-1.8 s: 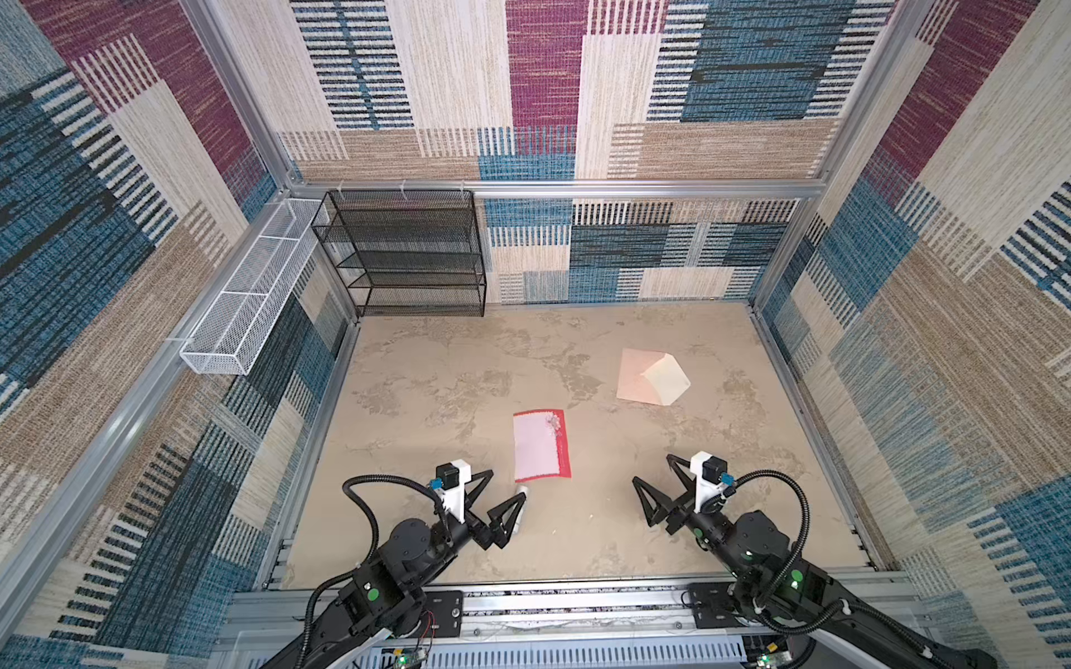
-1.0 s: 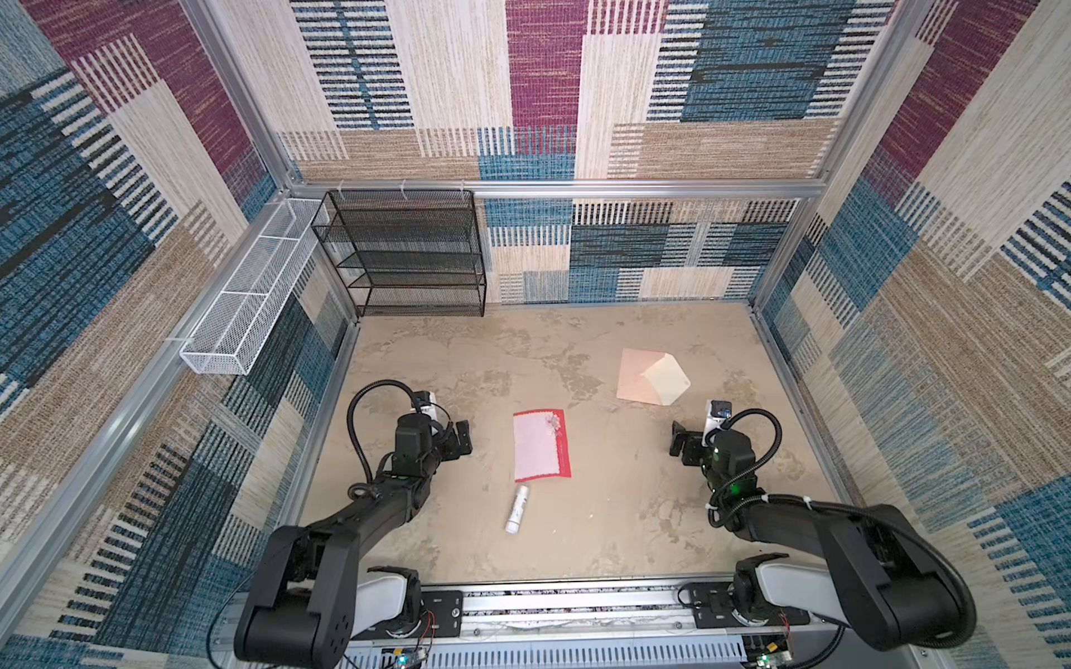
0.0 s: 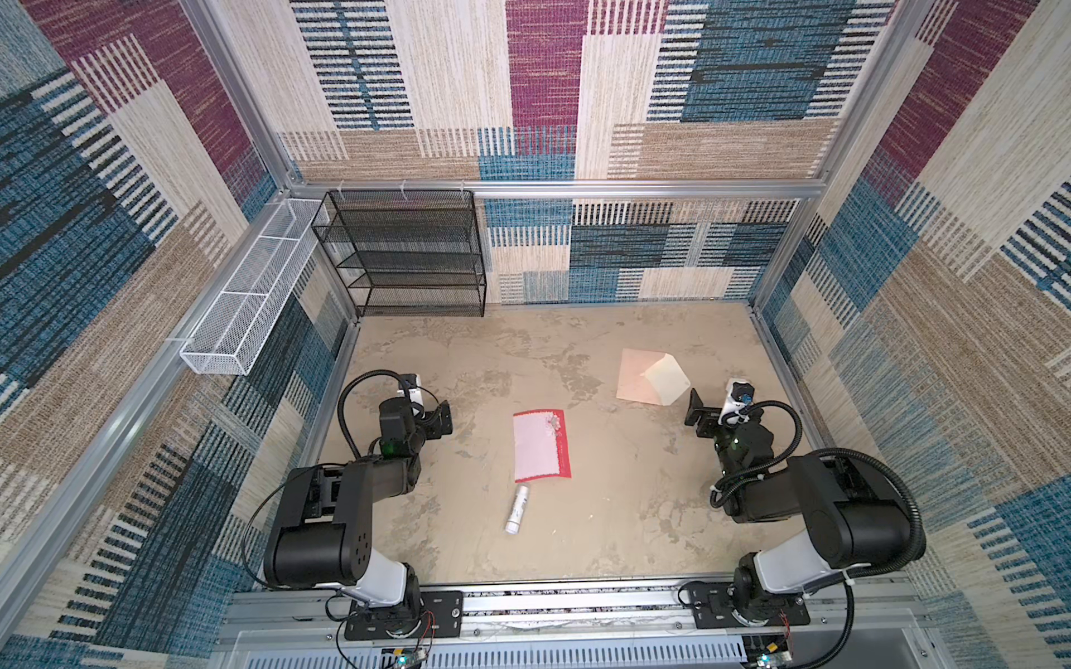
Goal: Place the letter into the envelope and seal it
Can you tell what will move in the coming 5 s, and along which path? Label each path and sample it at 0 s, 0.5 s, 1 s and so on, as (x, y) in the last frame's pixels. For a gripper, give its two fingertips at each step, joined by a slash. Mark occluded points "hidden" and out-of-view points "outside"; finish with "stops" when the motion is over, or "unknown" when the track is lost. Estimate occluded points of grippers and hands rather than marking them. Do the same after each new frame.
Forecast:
robot's left gripper: (405, 406)/(445, 403) (405, 406)/(445, 403) (378, 384)/(410, 375) (432, 421)/(458, 410) (483, 448)/(507, 437) (498, 436)/(522, 421) (501, 433)/(524, 416) (500, 427)/(521, 409) (502, 422)/(524, 407) (504, 424)/(525, 411) (513, 424)/(531, 410)
robot's right gripper: (695, 391)/(738, 395) (695, 389)/(738, 392) (714, 338)/(755, 347) (648, 376)/(675, 387) (596, 424)/(618, 434) (565, 413)/(584, 425) (550, 419)/(562, 428) (539, 423)/(549, 430) (549, 436)/(558, 442) stops

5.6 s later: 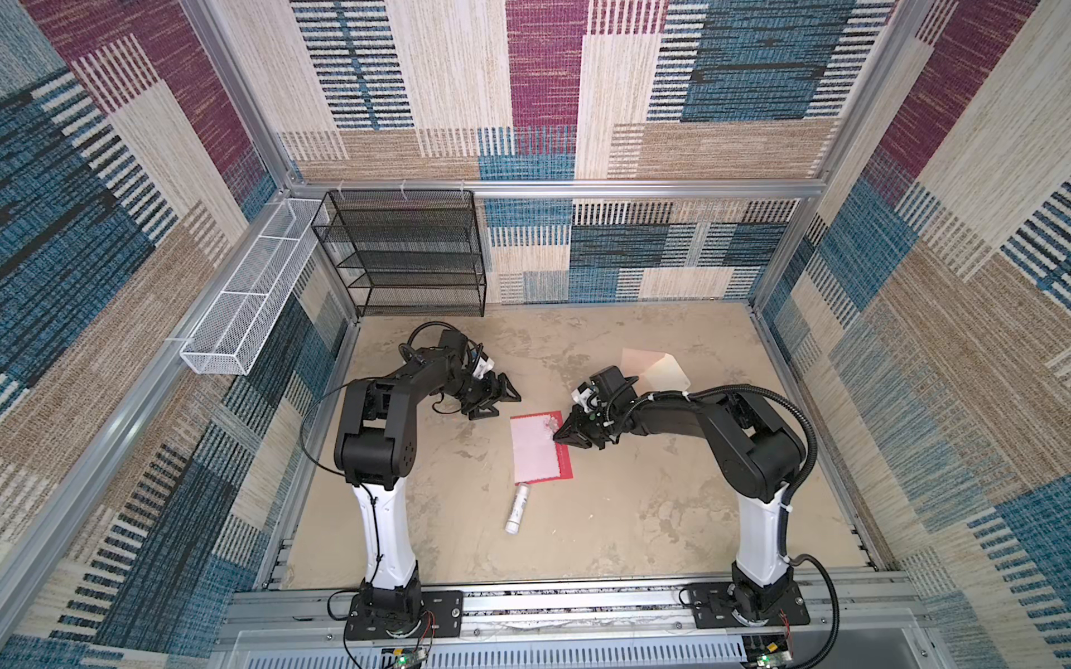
white glue stick: (517, 510) (517, 510) (517, 510) (526, 512) (534, 513) stops
robot's left gripper: (500, 413)/(521, 400) (511, 415)/(527, 402) (511, 425)/(527, 412) (509, 431)/(526, 418) (503, 444)/(523, 427) (498, 423)/(519, 407) (505, 425)/(527, 414) (491, 429)/(518, 421) (503, 434)/(527, 429) (517, 441)/(537, 434) (521, 442)/(533, 438)

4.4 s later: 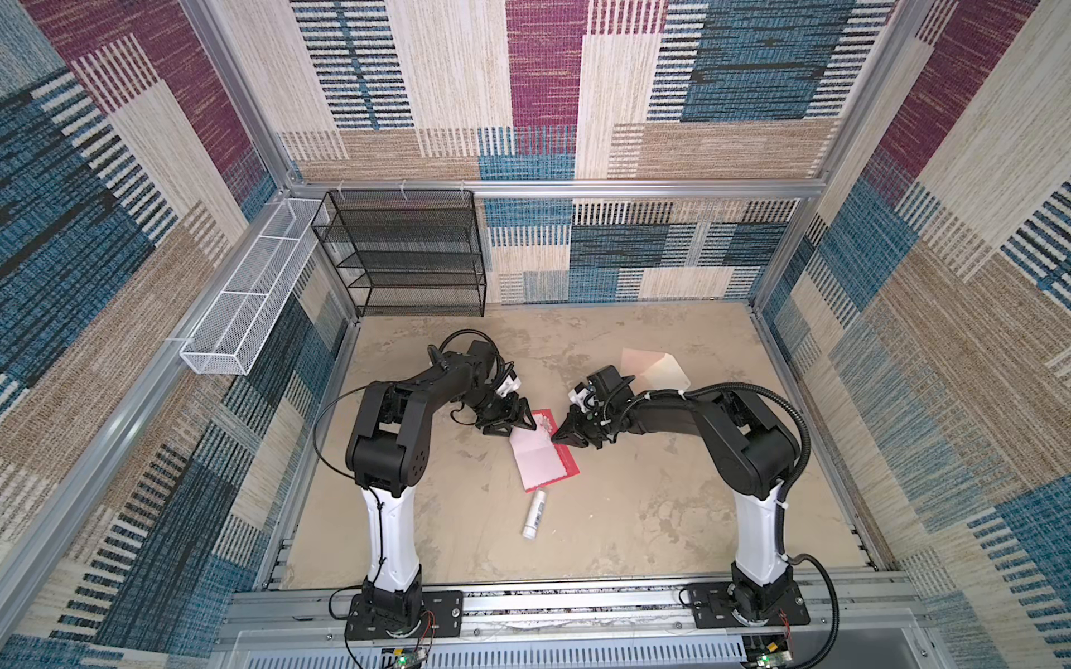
red-bordered letter: (542, 450) (544, 448) (557, 452) (567, 455) stops
white glue stick: (534, 513) (535, 515) (549, 519) (562, 523) (578, 528) (594, 533) (611, 539) (628, 545) (646, 551) (664, 558) (676, 562)
robot's left gripper: (513, 439)/(535, 433) (521, 442)/(534, 438) (519, 441)/(529, 438) (521, 441)/(533, 437) (522, 441)/(536, 436) (526, 437)/(540, 432) (532, 425)/(546, 419) (549, 435)/(561, 428) (550, 443)/(561, 435) stops
robot's right gripper: (555, 441)/(557, 442) (554, 441)/(556, 442) (559, 437)/(567, 441) (569, 434)/(579, 440) (584, 447)/(606, 458) (597, 454)/(615, 474) (596, 462)/(612, 485) (591, 460)/(606, 483) (586, 456)/(601, 477) (578, 443)/(592, 462) (576, 438)/(587, 452)

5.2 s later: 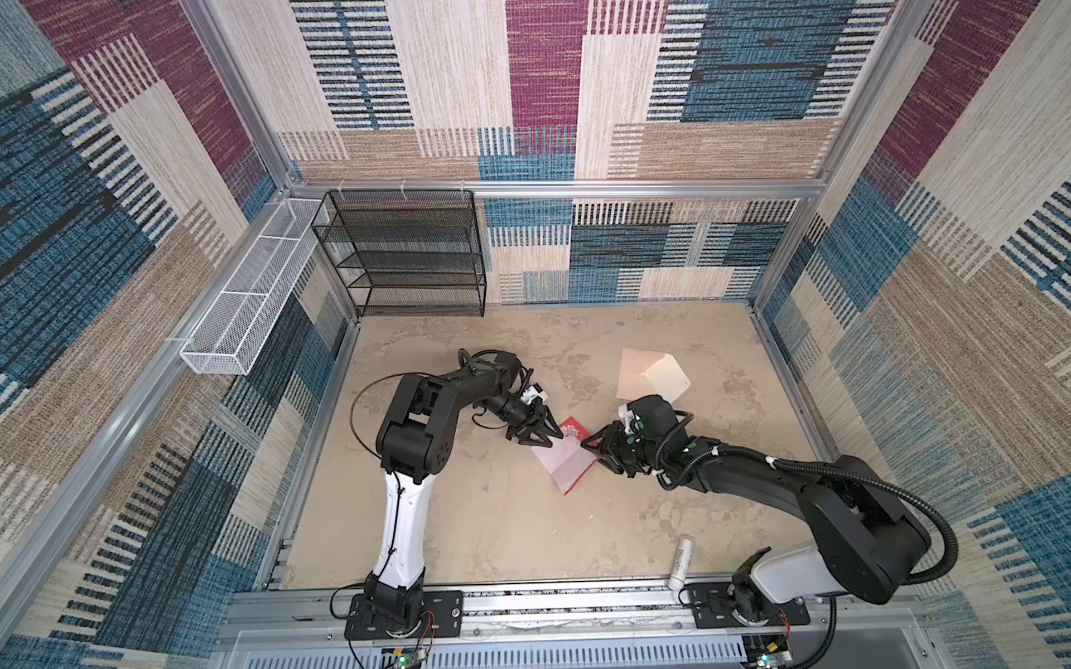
red-bordered letter: (567, 455) (569, 455) (573, 429) (574, 372) (578, 352) (573, 359) (570, 370) (568, 370) (566, 365) stops
robot's left gripper: (551, 445)/(561, 437) (548, 440)/(563, 430) (547, 379)/(565, 369) (537, 375)/(552, 359) (519, 367)/(536, 364) (513, 355)/(533, 372) (523, 345)/(538, 365) (536, 361)/(540, 374) (538, 367)/(538, 367) (536, 351)/(537, 351) (534, 347)/(534, 347)
robot's right gripper: (582, 444)/(589, 454) (592, 453)/(592, 454) (593, 421)/(594, 422) (586, 349)/(586, 350) (591, 356)/(592, 356) (593, 361)/(593, 361) (593, 378)/(593, 378) (590, 379)/(590, 379) (591, 385)/(594, 376) (589, 377)/(591, 372) (596, 377)/(598, 368)

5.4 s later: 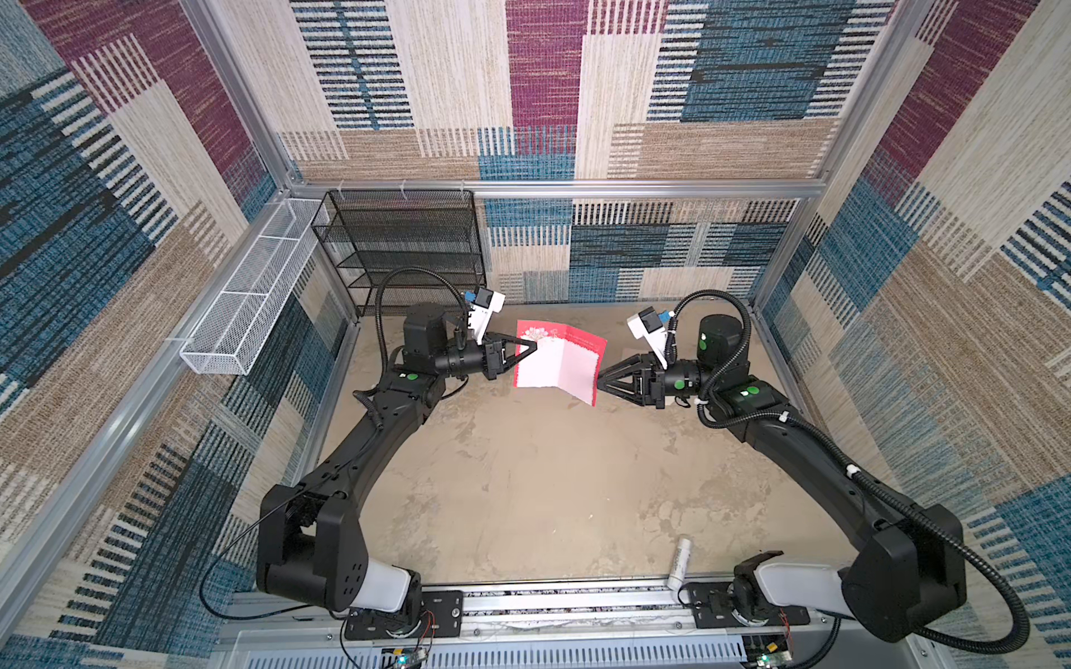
robot's left gripper: (535, 346)/(535, 346) (539, 347)/(539, 347) (540, 347)/(541, 347) (539, 344)/(539, 344) (540, 349)/(540, 349) (542, 343)/(542, 343) (549, 346)/(549, 346) (559, 352)/(559, 352) (562, 354)/(562, 354) stops
robot's right gripper: (598, 384)/(598, 377) (594, 376)/(593, 371) (583, 374)/(580, 363) (616, 358)/(620, 349) (629, 343)/(636, 341) (603, 351)/(606, 345) (591, 365)/(593, 355) (586, 365)/(587, 355) (582, 369)/(581, 362) stops

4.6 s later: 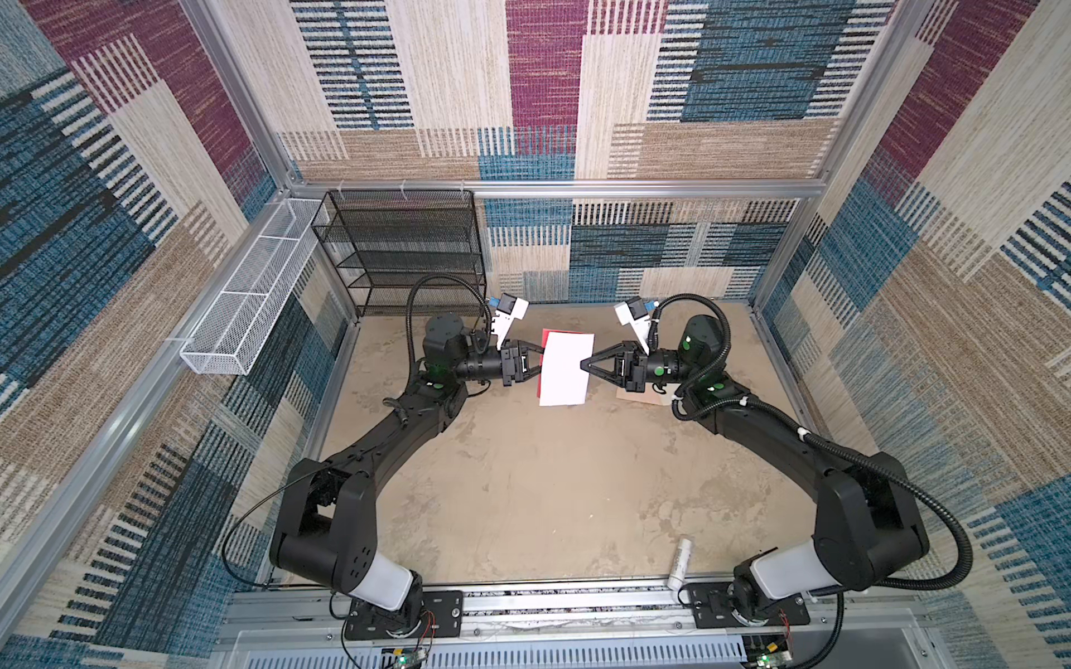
red-bordered letter: (566, 368) (567, 371) (578, 373) (584, 378) (570, 395) (566, 409) (567, 416) (567, 423) (565, 426) (561, 432) (559, 437)
robot's left gripper: (561, 358)/(562, 358) (556, 356)/(560, 362) (515, 356)/(529, 371) (503, 358)/(523, 381) (531, 356)/(549, 388) (561, 375)/(570, 404) (566, 396)/(571, 416) (563, 395)/(569, 418) (566, 392)/(573, 416) (571, 410)/(571, 416) (567, 414)/(567, 415)
robot's right gripper: (581, 364)/(581, 363) (582, 366)/(582, 366) (590, 365)/(590, 365) (598, 373)/(599, 373) (583, 391)/(583, 390) (578, 404)/(578, 403) (575, 412)/(575, 411) (577, 418)/(578, 417) (576, 421)/(576, 421) (574, 423)/(574, 422) (570, 434)/(570, 414)

